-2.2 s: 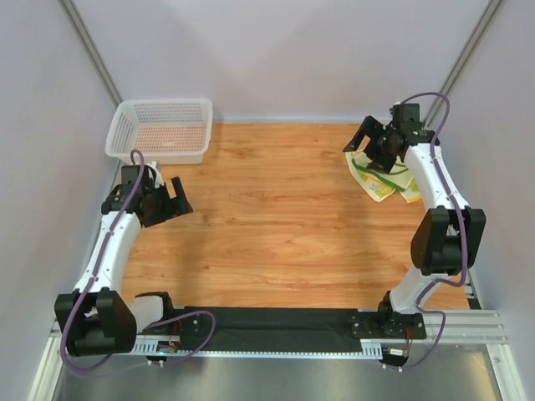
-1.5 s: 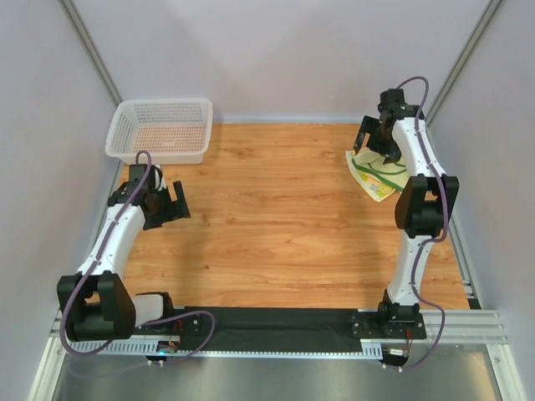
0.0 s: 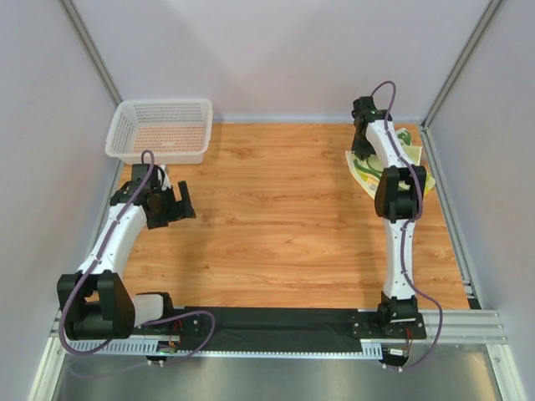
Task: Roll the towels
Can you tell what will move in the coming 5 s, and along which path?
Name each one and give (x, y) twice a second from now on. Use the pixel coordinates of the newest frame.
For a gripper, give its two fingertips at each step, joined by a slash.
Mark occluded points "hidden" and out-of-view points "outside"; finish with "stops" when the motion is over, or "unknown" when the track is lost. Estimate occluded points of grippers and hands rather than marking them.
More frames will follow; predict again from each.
green and cream patterned towel: (390, 161) (381, 150) (323, 169) (275, 197) (273, 198) (273, 198) (273, 198) (273, 198) (269, 201) (262, 208) (261, 210)
robot's left gripper: (169, 224)/(195, 216) (170, 223)/(195, 216) (169, 223)/(195, 215) (173, 223)/(198, 217) (185, 238)/(205, 231) (190, 239)/(211, 227) (196, 237)/(206, 230) (200, 228)/(200, 228) (194, 236)/(194, 236) (189, 248)/(189, 248) (192, 250)/(192, 250)
robot's right gripper: (365, 159)/(365, 159) (360, 131)/(360, 131) (247, 176)/(268, 176) (292, 165)/(315, 170) (305, 162)/(328, 168) (303, 165)/(325, 170) (299, 168)/(320, 174) (295, 161)/(315, 168) (295, 158)/(315, 162) (272, 166)/(292, 168) (280, 165)/(286, 166)

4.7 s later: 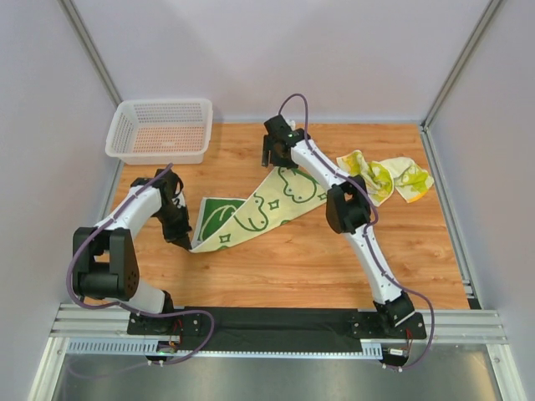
green and cream patterned towel: (261, 210) (261, 210) (265, 193) (257, 209) (254, 223) (254, 226) (254, 226) (259, 226) (266, 227) stops
robot's left gripper: (191, 249)/(191, 249) (193, 250)/(193, 250) (196, 204)/(196, 204) (183, 203)/(183, 203) (182, 239)/(186, 238) (187, 243)/(187, 243) (197, 241)/(197, 241) (196, 241)/(196, 241) (196, 241)/(196, 241) (187, 234)/(196, 229) (185, 263)/(199, 254)
robot's right gripper: (271, 165)/(289, 167) (284, 166)/(284, 166) (289, 142)/(289, 142) (325, 174)/(325, 174) (331, 220)/(356, 229) (295, 193)/(303, 194) (282, 196)/(283, 196) (304, 201)/(305, 201) (341, 198)/(352, 199) (338, 204)/(361, 209) (340, 234)/(364, 240)

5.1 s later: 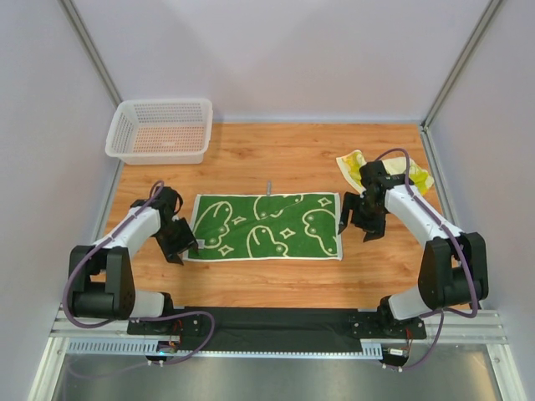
green and cream patterned towel: (266, 227) (266, 227) (264, 227) (263, 227) (263, 227) (265, 224) (268, 225) (268, 219) stops
robot's left gripper: (183, 263)/(197, 255) (181, 259)/(190, 255) (186, 255)/(186, 255) (188, 253)/(188, 253) (189, 251)/(189, 251) (190, 249)/(190, 249) (191, 240)/(191, 240) (195, 219)/(195, 219) (197, 211)/(197, 211) (196, 209)/(196, 209) (185, 207)/(204, 198)
robot's right gripper: (340, 233)/(363, 240) (337, 232)/(360, 239) (334, 242)/(353, 249) (328, 257)/(343, 263) (333, 261)/(335, 262) (341, 256)/(341, 256) (345, 235)/(345, 235) (339, 213)/(339, 213) (338, 207)/(339, 207) (337, 204)/(340, 205) (339, 194)/(354, 200)

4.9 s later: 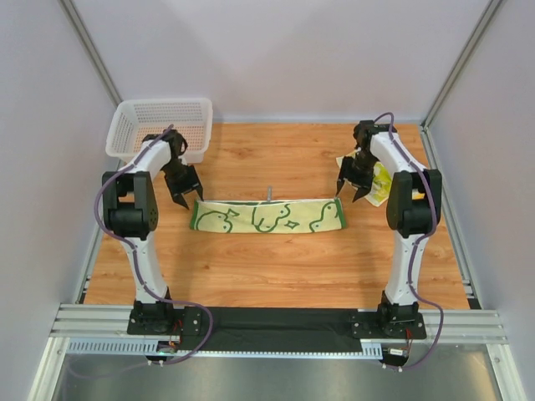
green and cream patterned towel: (268, 216) (268, 216) (267, 217) (262, 217) (257, 217) (255, 217) (255, 217) (255, 217) (255, 217) (263, 218) (287, 219)
robot's left gripper: (189, 208)/(203, 201) (182, 204)/(201, 196) (197, 224)/(214, 217) (191, 230)/(208, 224) (187, 231)/(203, 225) (183, 232)/(200, 227) (184, 232)/(201, 226) (187, 227)/(207, 218) (190, 221)/(210, 212) stops
robot's right gripper: (338, 196)/(353, 201) (319, 199)/(322, 200) (261, 222)/(261, 222) (252, 237)/(252, 237) (278, 228)/(278, 228) (313, 226)/(313, 226) (339, 221)/(346, 224) (329, 233)/(337, 239) (325, 228)/(332, 233) (329, 227)/(331, 228) (360, 222)/(360, 222)

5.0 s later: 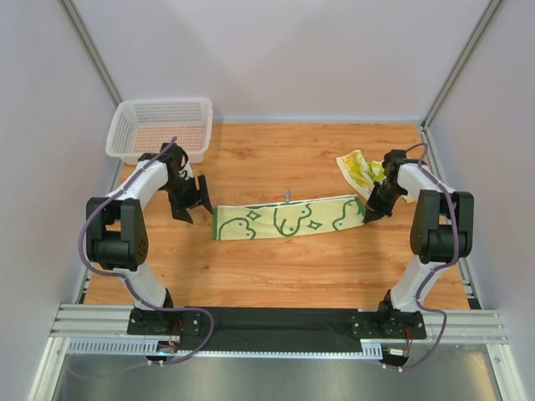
green and cream patterned towel: (289, 219) (289, 217) (282, 217) (274, 217) (267, 220) (266, 221) stops
robot's left gripper: (194, 222)/(213, 213) (197, 227)/(216, 219) (189, 228)/(210, 220) (180, 227)/(202, 220) (179, 232)/(201, 224) (180, 231)/(202, 224) (180, 231)/(202, 224) (180, 232)/(202, 224) (194, 217)/(213, 211) (222, 215)/(238, 211) (231, 213)/(240, 211)
robot's right gripper: (364, 222)/(364, 222) (348, 191)/(348, 191) (302, 190)/(302, 190) (274, 194)/(274, 194) (261, 205)/(261, 205) (251, 214)/(251, 214) (240, 223)/(241, 222) (226, 232)/(241, 224) (265, 196)/(286, 193) (297, 222)/(318, 222) (297, 222)/(317, 222)

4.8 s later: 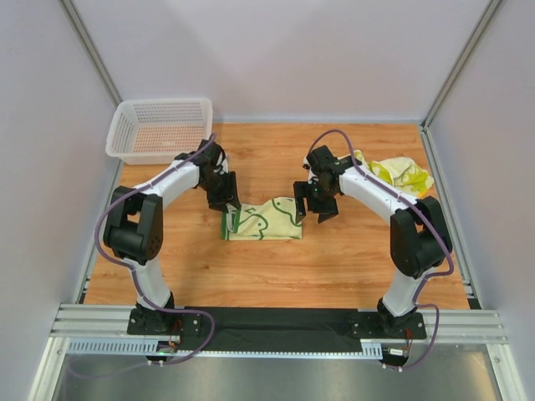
green and cream patterned towel: (262, 221) (262, 221) (262, 221) (262, 221) (260, 221) (259, 221) (258, 221) (257, 222) (251, 222) (246, 223) (246, 224)
robot's left gripper: (229, 211)/(241, 209) (236, 211)/(243, 210) (241, 213)/(242, 212) (238, 211)/(238, 211) (224, 212)/(231, 211) (230, 211)/(231, 211) (241, 235)/(241, 235) (234, 238)/(234, 238) (220, 233)/(220, 233) (212, 218)/(222, 217) (211, 223)/(222, 223)
robot's right gripper: (297, 222)/(318, 222) (297, 224)/(317, 223) (291, 228)/(310, 229) (293, 235)/(311, 236) (294, 237)/(313, 237) (283, 220)/(285, 220) (275, 233)/(276, 233) (278, 238)/(279, 238) (286, 239)/(287, 239) (274, 204)/(276, 204) (275, 222)/(276, 223)

